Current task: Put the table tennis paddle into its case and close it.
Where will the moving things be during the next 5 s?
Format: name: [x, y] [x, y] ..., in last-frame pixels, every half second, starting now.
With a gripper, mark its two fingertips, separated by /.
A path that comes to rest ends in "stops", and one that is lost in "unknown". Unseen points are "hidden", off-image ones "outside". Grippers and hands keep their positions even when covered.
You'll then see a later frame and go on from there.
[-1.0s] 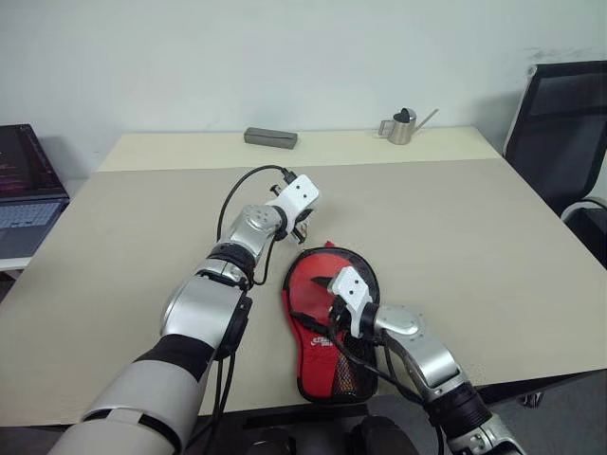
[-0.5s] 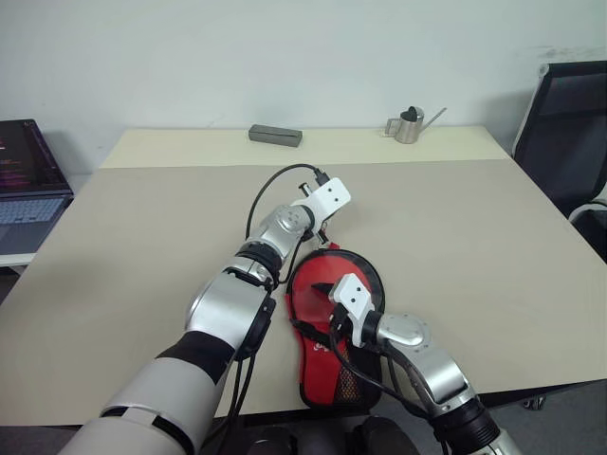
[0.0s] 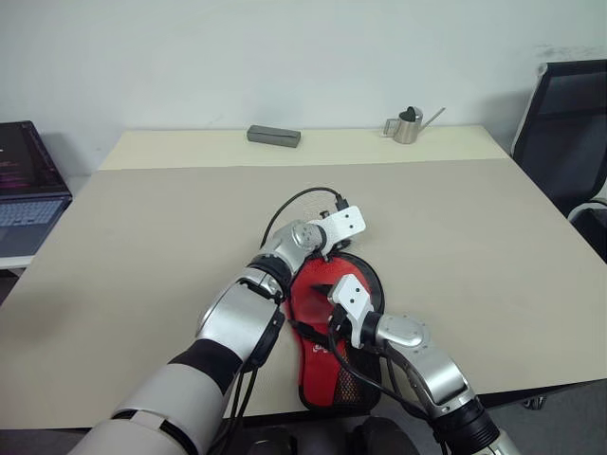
left gripper: [348, 233]/[351, 242] [332, 207]/[348, 227] [271, 175]/[298, 202] [265, 226]/[284, 251] [299, 243]/[316, 277] [330, 268]/[343, 304] [340, 273]/[352, 310] [341, 276]/[353, 314] [340, 279]/[352, 318] [337, 281]/[349, 320] [331, 284]/[344, 324]
right gripper: [309, 286]/[288, 321] [304, 286]/[284, 322] [301, 286]/[281, 322] [324, 286]/[309, 318] [382, 263]/[374, 297] [386, 232]/[372, 262] [370, 221]/[357, 246] [349, 219]/[340, 237] [342, 217]/[336, 231] [342, 213]/[338, 225] [351, 216]/[346, 227]

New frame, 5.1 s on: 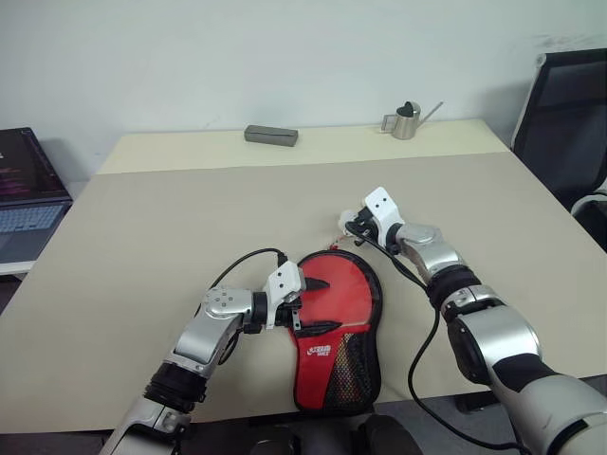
red and black paddle case: [336, 328] [344, 324] [349, 324] [353, 324] [357, 325] [363, 326] [370, 328] [377, 330] [377, 330] [373, 329] [364, 327]
white zipper pull charm: [352, 222] [378, 226] [402, 245] [417, 269] [426, 305] [430, 346] [434, 387] [438, 428] [396, 439] stops
left gripper: [330, 284]/[342, 324] [336, 284]/[349, 322] [340, 283]/[353, 321] [345, 282]/[357, 320] [351, 282]/[362, 321] [358, 283]/[368, 322] [366, 284]/[375, 324] [374, 285]/[382, 326] [374, 285]/[382, 325] [356, 276]/[368, 315] [328, 262]/[342, 299]
right gripper: [353, 217]/[347, 227] [380, 226]/[376, 234] [410, 242]/[402, 252] [426, 265]/[420, 275] [436, 298]/[432, 310] [441, 338]/[439, 353] [445, 380]/[446, 397] [449, 421]/[452, 441] [430, 422]/[445, 453] [418, 366]/[425, 397] [404, 300]/[402, 323]

